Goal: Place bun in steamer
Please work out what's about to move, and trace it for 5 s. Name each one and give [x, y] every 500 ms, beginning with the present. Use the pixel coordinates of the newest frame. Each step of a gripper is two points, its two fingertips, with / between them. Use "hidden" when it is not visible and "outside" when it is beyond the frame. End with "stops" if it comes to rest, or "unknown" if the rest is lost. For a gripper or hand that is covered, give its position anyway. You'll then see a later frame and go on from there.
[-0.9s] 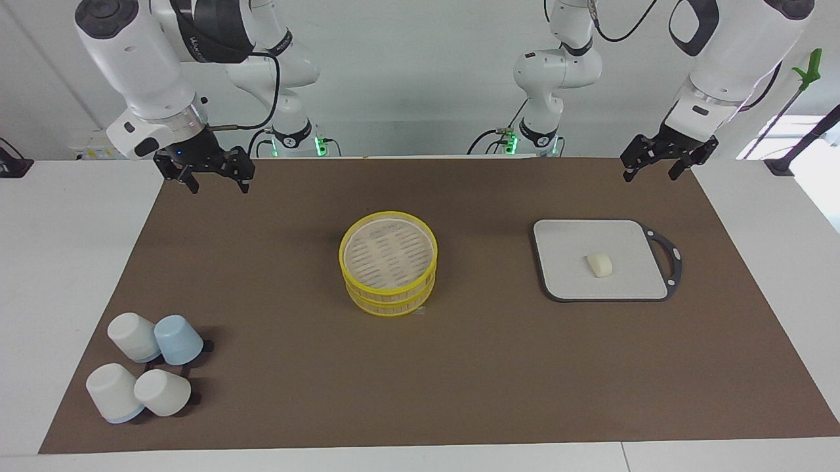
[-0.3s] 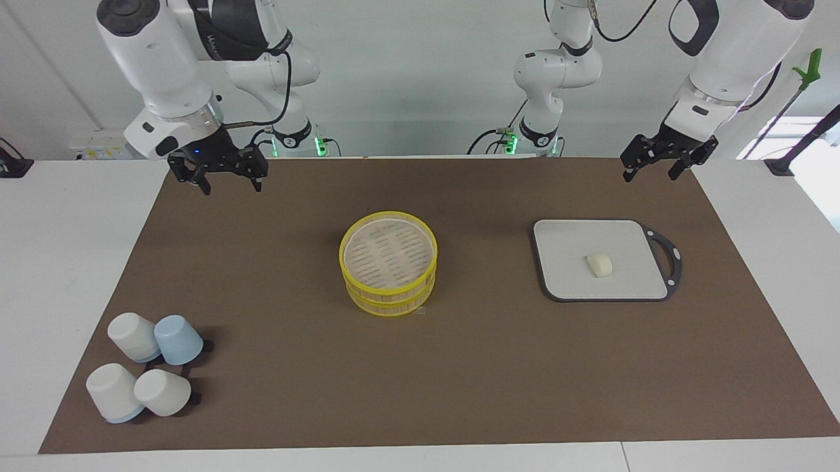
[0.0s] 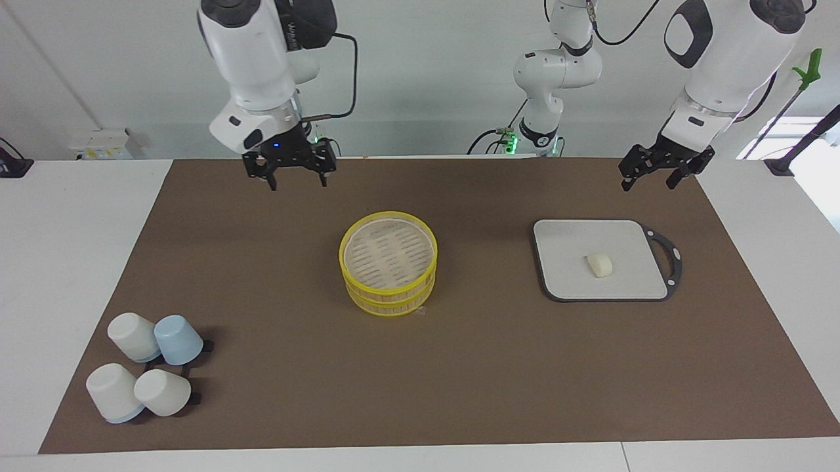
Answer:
yellow-rimmed steamer lid: [388, 256] [388, 256] [388, 256] [389, 256] [390, 255] [383, 251] [320, 238] [233, 221] [182, 216] stops
small white bun: [600, 265] [600, 265] [600, 265] [601, 265] [602, 266] [601, 263] [565, 253] [499, 243] [421, 250] [404, 265] [402, 269]
robot's left gripper: [628, 188]/[670, 185] [602, 239]/[639, 236] [591, 260]/[623, 254] [589, 271]/[618, 265] [592, 272]/[605, 270] [598, 269]/[610, 267] [581, 260]/[594, 257] [493, 248]/[506, 245] [410, 251]/[423, 249] [395, 275]/[407, 273] [386, 274]/[414, 270]
robot's right gripper: [276, 188]/[322, 185] [400, 220]/[442, 220] [425, 233]/[463, 230] [423, 238]/[458, 233] [428, 240]/[443, 238] [431, 241]/[435, 240] [388, 225]/[391, 225] [292, 204]/[296, 203] [232, 193]/[236, 192] stops

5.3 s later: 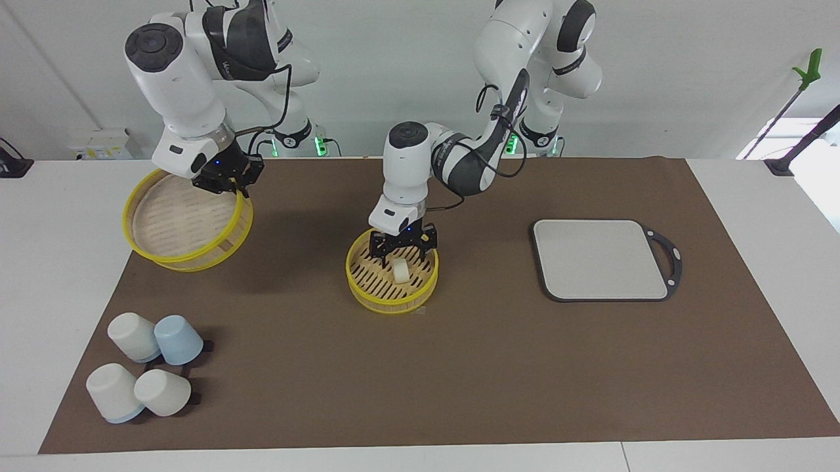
yellow-rimmed steamer lid: [188, 219] [264, 226] [343, 237] [384, 249] [390, 254] stops
robot's left gripper: [384, 267]/[419, 261] [457, 245]/[495, 233] [580, 230]/[620, 221] [618, 203]/[659, 199] [615, 192]/[656, 189] stops
robot's right gripper: [242, 197]/[246, 196] [295, 199]/[299, 198] [408, 225]/[412, 224] [433, 245]/[436, 244] [433, 248]/[436, 247] [436, 248]/[440, 247] [434, 248]/[445, 246] [383, 245]/[422, 244] [260, 203]/[305, 204] [221, 180]/[267, 182] [198, 184]/[244, 188]

